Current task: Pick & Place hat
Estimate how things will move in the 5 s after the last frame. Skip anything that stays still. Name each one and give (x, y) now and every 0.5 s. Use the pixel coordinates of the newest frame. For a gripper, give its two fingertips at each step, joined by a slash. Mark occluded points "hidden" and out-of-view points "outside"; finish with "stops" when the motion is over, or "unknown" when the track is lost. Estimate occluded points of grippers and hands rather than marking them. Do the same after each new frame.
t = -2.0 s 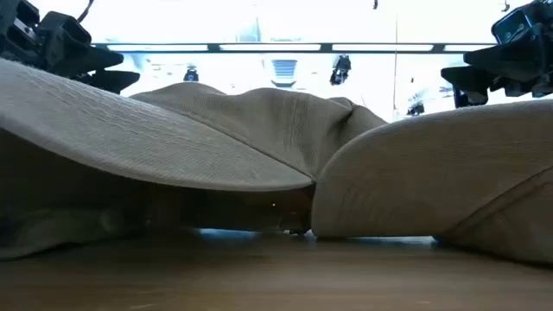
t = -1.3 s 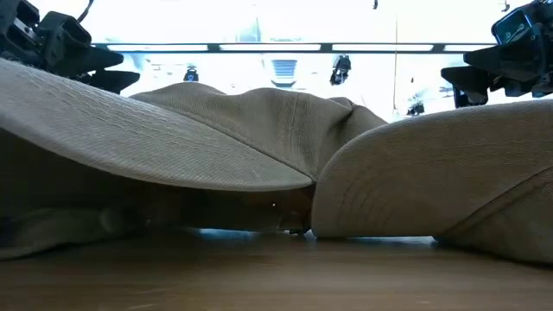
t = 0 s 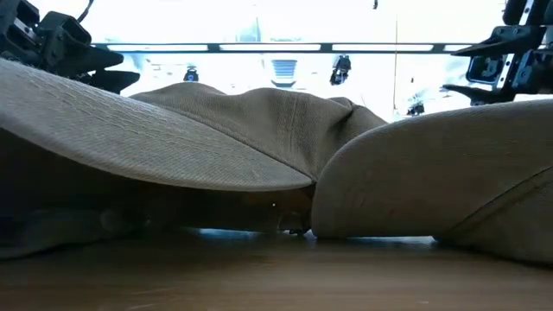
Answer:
dark green cap: hidden hidden hidden hidden hidden hidden hidden (130, 111) (125, 80) (146, 64) (198, 81)
tan cap: (177, 151) (177, 151) (177, 151) (177, 151) (177, 151) (175, 153) (169, 160) (162, 166) (162, 171) stops
robot's left gripper: (134, 93)/(121, 79) (134, 93)/(121, 79) (133, 89)/(122, 67) (131, 76)/(128, 50) (67, 61)/(67, 39) (29, 147)/(29, 142) outside outside outside outside outside
robot's right gripper: (452, 57)/(445, 85) (419, 61)/(421, 87) (335, 56)/(348, 85) (261, 35)/(278, 70) outside/(237, 21) outside outside (105, 93)/(129, 137) (97, 41)/(98, 44) outside (232, 31)/(232, 31)

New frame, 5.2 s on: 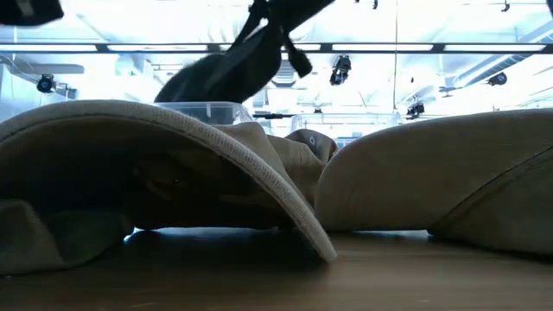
dark green cap: (216, 86) (214, 109) (213, 131) (212, 149) stops
tan cap with buckle: (449, 181) (449, 181) (449, 181) (449, 181) (438, 181) (382, 178) (328, 183) (332, 187) (335, 192) stops
tan cap: (164, 173) (164, 173) (164, 173) (164, 173) (152, 175) (103, 183) (97, 185) stops
beige cap: (48, 237) (48, 237) (48, 237) (48, 237) (40, 236) (8, 232) (7, 223) stops
robot's left gripper: outside outside outside outside (121, 38)/(121, 35) (130, 54)/(130, 51) (242, 75)/(243, 72) (320, 169)/(325, 165) (339, 200)/(348, 192) (350, 173)/(358, 164) (355, 202)/(364, 193)
robot's right gripper: (229, 56)/(229, 56) (205, 76)/(213, 87) (280, 57)/(301, 73) (541, 22)/outside outside (451, 210)/(497, 233) (429, 204)/(469, 224) (434, 195)/(475, 217) (452, 196)/(495, 220) (469, 208)/(512, 231) (467, 208)/(507, 230)

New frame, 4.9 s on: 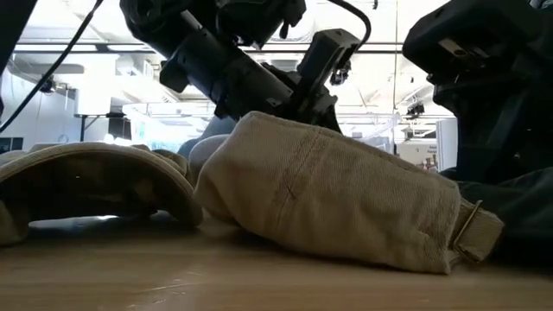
dark green cap: (497, 214) (497, 214) (497, 210) (473, 199) (439, 154) (303, 42) (242, 44) (253, 59) (249, 72) (294, 69) (324, 59)
tan cap with buckle: (339, 194) (338, 194) (357, 197) (321, 194) (289, 190) (295, 190) (296, 190) (296, 193) (296, 199) stops
robot's left gripper: (354, 199)/(362, 190) (343, 204)/(351, 197) (372, 176)/(379, 165) (388, 151)/(395, 139) (352, 94)/(352, 94) outside outside (110, 7)/(109, 7) outside outside outside
robot's right gripper: (466, 208)/(507, 230) (481, 212)/(524, 235) (484, 213)/(526, 236) (447, 196)/(486, 218) (426, 53)/(460, 100) outside outside outside outside outside outside

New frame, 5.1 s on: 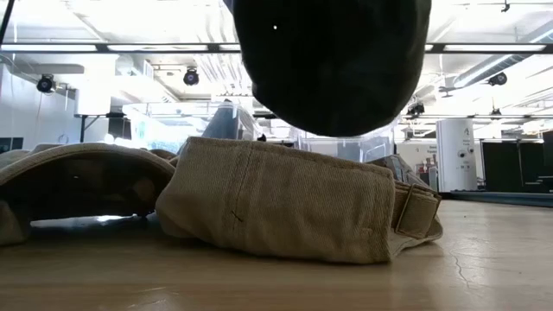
dark green cap: (212, 149) (212, 149) (212, 149) (212, 149) (211, 150) (203, 154) (193, 159) stops
dark green cap: (331, 56) (325, 70) (267, 60) (204, 53) (196, 98) (173, 144) (160, 147) (164, 149) stops
tan cap with buckle: (296, 200) (296, 200) (296, 200) (296, 200) (296, 200) (296, 200) (296, 200) (296, 200) (296, 200) (296, 200) (320, 199)
clear plastic bin: (192, 154) (192, 154) (192, 154) (192, 154) (192, 154) (186, 154) (176, 154) stops
robot's right gripper: outside outside outside outside (223, 44)/(223, 44) (195, 120)/(195, 120) (192, 84)/(205, 96) (291, 50)/(309, 66) (195, 68)/(227, 96) (166, 140)/(190, 148) (194, 182)/(212, 180)

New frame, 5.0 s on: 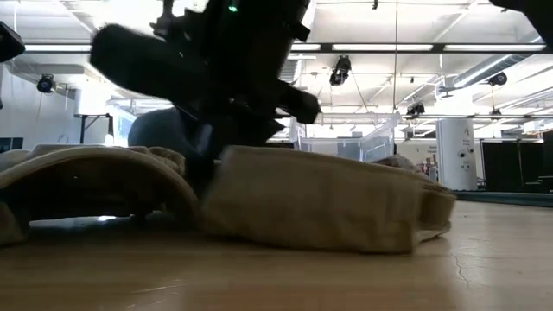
tan cap with buckle: (320, 199) (320, 164) (350, 17) (363, 36) (350, 73) (329, 111) (326, 135) (336, 149) (345, 162) stops
tan cap: (101, 185) (101, 185) (101, 185) (101, 185) (101, 185) (101, 185) (101, 185) (101, 185) (101, 185) (101, 185) (110, 167)
robot's left gripper: outside outside outside outside outside outside outside outside (5, 112)/outside (55, 164)/(19, 167) (19, 192)/outside
robot's right gripper: (194, 182)/(212, 180) (211, 139)/(212, 140) outside outside (313, 15)/(313, 15) (319, 56)/(319, 56) (333, 99)/(334, 100) (340, 89)/(349, 98) outside outside/(205, 38) (88, 122)/(104, 162)

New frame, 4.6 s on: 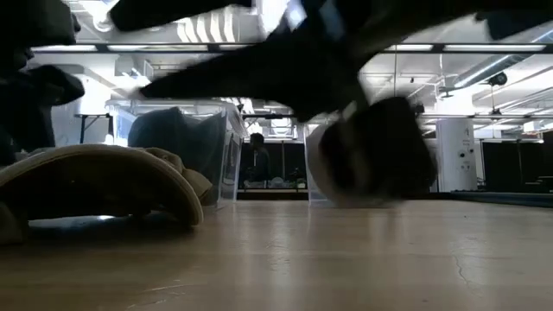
tan cap with buckle: (347, 165) (347, 165) (347, 165) (347, 165) (349, 165) (360, 168) (368, 169) (374, 170) (370, 171) stops
tan cap: (101, 185) (112, 163) (139, 123) (237, 40) (343, 55) (357, 60) (370, 80) (382, 110) (383, 126) stops
beige cap: (7, 223) (16, 214) (24, 208) (26, 213) (26, 213) (26, 213) (26, 213) (26, 213) (26, 213) (26, 213) (30, 217)
clear plastic bin: (354, 159) (354, 159) (354, 159) (354, 159) (355, 159) (361, 159) stops
robot's left gripper: (48, 173)/(11, 177) (20, 189)/outside (73, 90)/(33, 63) outside outside outside outside outside outside outside outside
robot's right gripper: (119, 28)/(139, 81) (103, 134)/(119, 172) (181, 63)/(182, 64) outside (376, 21)/(376, 21) (383, 41)/(383, 41) (385, 44)/(385, 44) (385, 89)/(385, 89) (372, 110)/(373, 110) (355, 53)/(364, 58) outside

